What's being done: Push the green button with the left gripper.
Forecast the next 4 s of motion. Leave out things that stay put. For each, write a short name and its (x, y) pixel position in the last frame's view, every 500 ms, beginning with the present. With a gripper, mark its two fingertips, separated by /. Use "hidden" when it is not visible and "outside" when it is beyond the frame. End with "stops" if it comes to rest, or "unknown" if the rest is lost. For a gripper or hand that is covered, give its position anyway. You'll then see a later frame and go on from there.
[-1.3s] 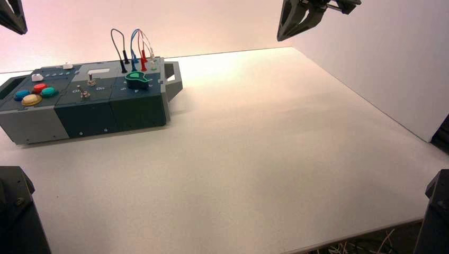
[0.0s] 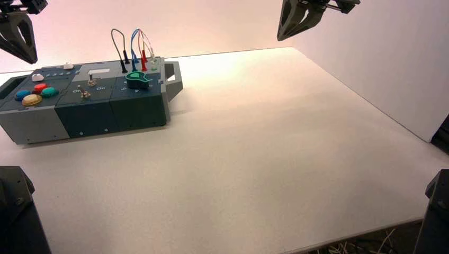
robot's left gripper: (22, 57)/(22, 57) (30, 72)/(30, 72) (25, 79)/(25, 79) (25, 82)/(25, 82) (42, 85)/(42, 85) (37, 68)/(37, 68) (36, 66)/(36, 65) (32, 41)/(32, 41) (25, 1)/(25, 1)
robot's right gripper: (286, 33)/(286, 34) (288, 33)/(288, 33) (290, 34)/(290, 34) (292, 36)/(292, 36) (292, 41)/(292, 41) (293, 43)/(293, 43) (293, 43)/(294, 43) (295, 42)/(295, 42) (300, 35)/(300, 35)

